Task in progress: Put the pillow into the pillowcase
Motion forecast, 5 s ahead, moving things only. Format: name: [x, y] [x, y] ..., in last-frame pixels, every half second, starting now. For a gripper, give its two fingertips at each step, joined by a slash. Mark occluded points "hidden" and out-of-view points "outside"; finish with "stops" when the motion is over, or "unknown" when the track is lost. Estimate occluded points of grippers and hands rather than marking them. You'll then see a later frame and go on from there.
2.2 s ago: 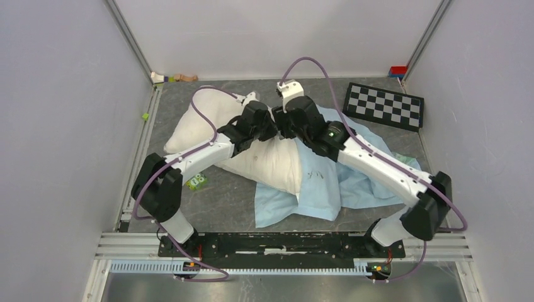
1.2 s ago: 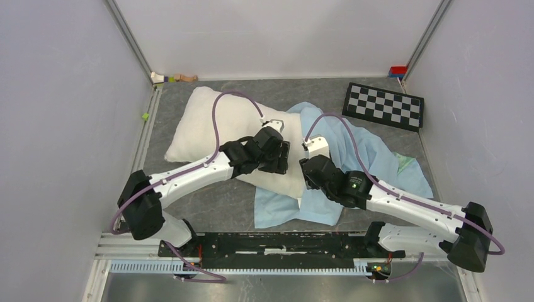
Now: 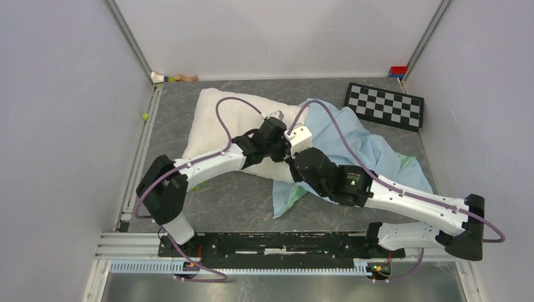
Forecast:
white pillow: [249, 135] [252, 135] [254, 133] [256, 132] [255, 129] [242, 125] [240, 122] [243, 111] [262, 102] [290, 104] [301, 111]
blue and green pillowcase: [349, 160] [350, 162] [347, 161] [345, 160] [342, 159] [342, 159] [327, 168] [293, 196] [297, 181] [313, 162] [326, 158]
robot's left gripper: [297, 156]/[297, 156] [299, 154]/[299, 154] [299, 154]/[299, 154] [292, 151]/[294, 150] [256, 141]/[268, 140] [268, 193]/[284, 200] [251, 158]/[251, 158] [225, 119]/[225, 119] [285, 109]/[286, 109] [272, 82]/[296, 85] [256, 88]/[278, 88]
robot's right gripper: [288, 160]/[288, 160] [294, 174]/[302, 170] [300, 175]/[323, 161] [306, 164]/[308, 162] [305, 148]/[305, 148] [301, 139]/[301, 139] [297, 133]/[297, 133] [284, 140]/[284, 140] [317, 128]/[335, 122] [336, 96]/[365, 91] [321, 128]/[345, 121]

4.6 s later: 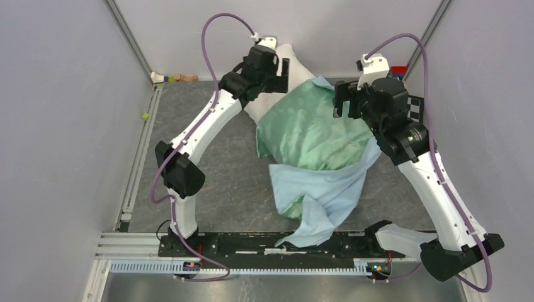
white pillow: [299, 107] [302, 113] [294, 124] [287, 136] [282, 143] [282, 143] [285, 143] [288, 143] [288, 145] [288, 147] [288, 150]
blue and green pillowcase: [319, 157] [329, 159] [337, 156] [344, 153] [349, 152] [351, 152] [351, 146] [349, 141] [347, 141] [347, 139] [349, 136]
robot's left gripper: [260, 82]/[284, 83] [263, 97]/[282, 97] [267, 106]/[267, 106] [264, 150]/[268, 150] [225, 137]/[247, 129] [225, 140]/[241, 133] [246, 138]/[246, 138] [244, 141]/[244, 141] [242, 142]/[242, 142] stops
robot's right gripper: [334, 98]/[363, 93] [318, 136]/[341, 129] [326, 114]/[326, 114] [312, 106]/[330, 100] [286, 124]/[310, 113] [293, 123]/[306, 118] [256, 108]/[256, 108] [261, 131]/[280, 120] [298, 174]/[319, 163] [301, 168]/[320, 161] [294, 157]/[294, 157]

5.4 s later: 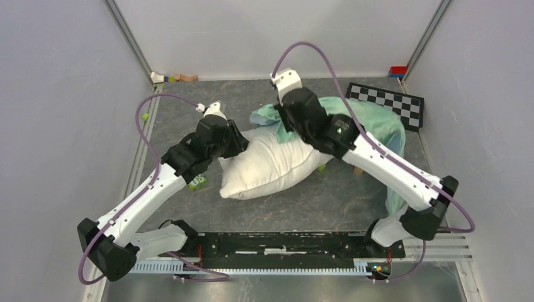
white pillow: [288, 153] [287, 146] [284, 141] [282, 137] [282, 135] [282, 134] [282, 133] [281, 132] [280, 131] [277, 126] [271, 122]
blue and green pillowcase: [350, 133] [343, 116] [339, 106] [336, 98] [336, 98] [336, 97] [334, 94] [336, 93] [340, 94] [336, 91] [333, 92]
robot's left gripper: [242, 145]/[249, 143] [233, 146]/[256, 146] [246, 147]/[249, 147] [236, 136]/[236, 136] [234, 135]/[234, 135] [233, 133]/[233, 133] [233, 131]/[233, 131] [232, 129]/[232, 129] [231, 129]/[231, 128] [232, 122]/[232, 122] [236, 112]/[236, 112]
robot's right gripper: [285, 111]/[285, 111] [274, 112]/[274, 112] [268, 107]/[275, 104] [305, 113]/[327, 106] [332, 140]/[353, 137] [368, 110]/[368, 110] [368, 74]/[392, 76] [331, 119]/[352, 117] [330, 121]/[348, 120] [320, 94]/[320, 94] [285, 91]/[285, 91]

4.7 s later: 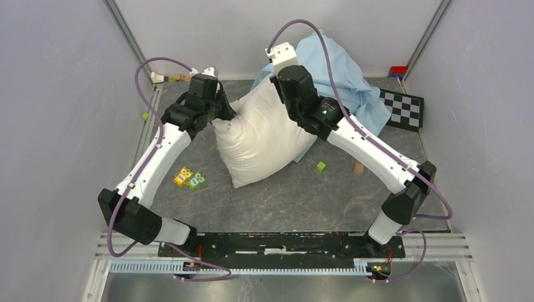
white pillow: [275, 122] [268, 122] [264, 121] [267, 120] [271, 120] [273, 125] [276, 136] [278, 138] [279, 133] [280, 119] [282, 118]
blue and green pillowcase: [332, 90] [333, 94] [331, 98] [328, 98] [330, 92] [338, 99] [342, 114] [340, 115] [343, 113] [343, 83] [333, 74]
robot's left gripper: [235, 114]/[235, 114] [218, 114]/[238, 104] [195, 113]/[218, 103] [203, 140]/[224, 130] [222, 132]/[222, 132] [245, 132]/[245, 132] [250, 161]/[250, 161] [250, 160]/[250, 160] [251, 155]/[251, 155] [253, 115]/[253, 115] [246, 133]/[258, 127]
robot's right gripper: [288, 80]/[288, 80] [285, 95]/[285, 95] [288, 103]/[308, 93] [298, 109]/[313, 101] [306, 100]/[306, 100] [286, 105]/[286, 105] [308, 161]/[325, 153] [323, 170]/[337, 167] [325, 155]/[325, 155] [280, 81]/[280, 81] [262, 105]/[262, 105]

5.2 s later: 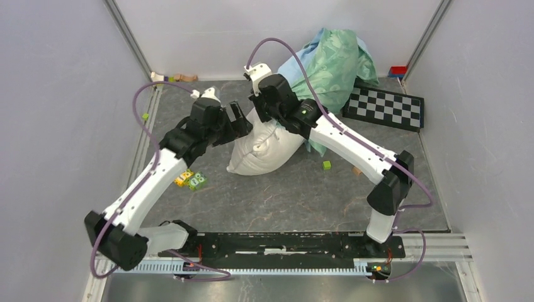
white pillow: [284, 121] [282, 118] [271, 119] [270, 125] [269, 128] [270, 131] [275, 142] [273, 143] [268, 143] stops
blue and green pillowcase: [329, 78] [321, 75] [312, 79] [303, 80] [296, 79] [298, 83] [311, 102] [313, 107] [307, 106] [305, 103] [303, 101]
robot's left gripper: [231, 135]/[252, 127] [236, 134]/[259, 134] [241, 122]/[241, 122] [234, 124]/[234, 124] [232, 126]/[232, 126] [232, 124]/[233, 124] [236, 123]/[236, 123] [210, 123]/[230, 111] [221, 167]/[243, 162] [235, 165]/[239, 163] [236, 163]/[239, 162]
robot's right gripper: [258, 107]/[258, 107] [249, 99]/[249, 99] [238, 110]/[238, 110] [248, 124]/[269, 108] [285, 126]/[307, 112] [270, 115]/[270, 115] [258, 96]/[258, 96] [264, 100]/[264, 100] [263, 105]/[275, 99] [272, 147]/[292, 132] [272, 126]/[272, 126]

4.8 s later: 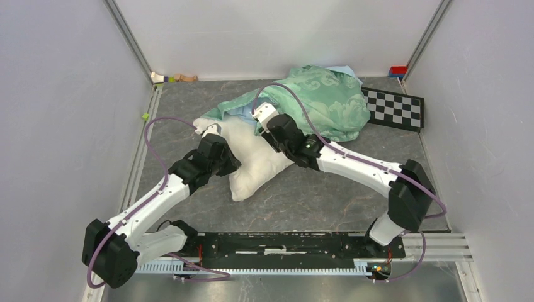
white pillow: [267, 143] [267, 139] [274, 153] [274, 152] [268, 146] [267, 130] [266, 129] [265, 127] [270, 126] [282, 160] [277, 157]
blue and green pillowcase: [305, 103] [301, 96] [333, 109] [319, 112] [323, 107] [326, 104] [321, 102] [317, 99] [317, 94] [324, 119] [323, 120]
robot's left gripper: [236, 164]/[239, 163] [240, 148]/[243, 147] [252, 160]/[261, 159] [226, 161]/[246, 163] [240, 150]/[240, 150] [238, 131]/[238, 131] [241, 128]/[241, 128] [241, 127]/[241, 127] [245, 118]/[245, 118] [249, 141]/[249, 141] [244, 132]/[248, 128]
robot's right gripper: [274, 136]/[281, 130] [244, 121]/[244, 121] [255, 108]/[255, 108] [244, 91]/[244, 91] [236, 90]/[236, 90] [243, 110]/[259, 99] [286, 135]/[302, 128] [286, 134]/[298, 130] [272, 103]/[272, 103] [258, 125]/[258, 125] [256, 132]/[268, 124]

